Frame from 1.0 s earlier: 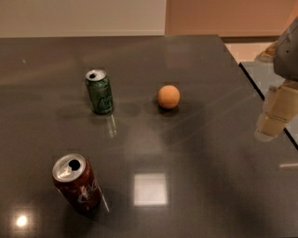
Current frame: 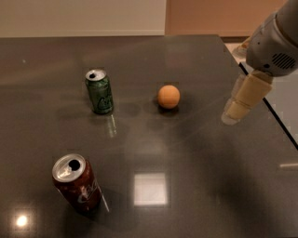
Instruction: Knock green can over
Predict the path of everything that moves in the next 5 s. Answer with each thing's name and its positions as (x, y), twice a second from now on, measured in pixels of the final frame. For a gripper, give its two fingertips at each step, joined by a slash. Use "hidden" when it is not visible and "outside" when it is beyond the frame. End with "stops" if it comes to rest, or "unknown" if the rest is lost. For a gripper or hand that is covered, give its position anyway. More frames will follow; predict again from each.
robot gripper: (228, 121)/(236, 53) (197, 109)/(209, 47) (170, 101)/(183, 44) (147, 98)/(162, 43) (132, 97)/(149, 45) (116, 96)/(135, 48) (106, 96)/(127, 50) (98, 97)/(120, 53) (93, 99)/(115, 56) (91, 99)/(108, 63) (91, 93)/(99, 77)

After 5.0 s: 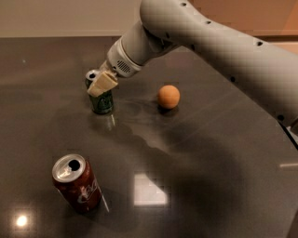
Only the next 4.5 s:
green soda can: (100, 92) (105, 87) (116, 81) (129, 93) (142, 104) (153, 115) (159, 122) (164, 127) (165, 127) (162, 126)
robot gripper: (91, 93)/(99, 77) (97, 88)/(105, 71) (109, 81)/(116, 64) (123, 94)/(128, 74) (137, 107)/(139, 85) (148, 119)/(149, 95) (155, 127)/(154, 104) (159, 134)/(157, 110) (159, 136)/(156, 113) (156, 135)/(153, 112)

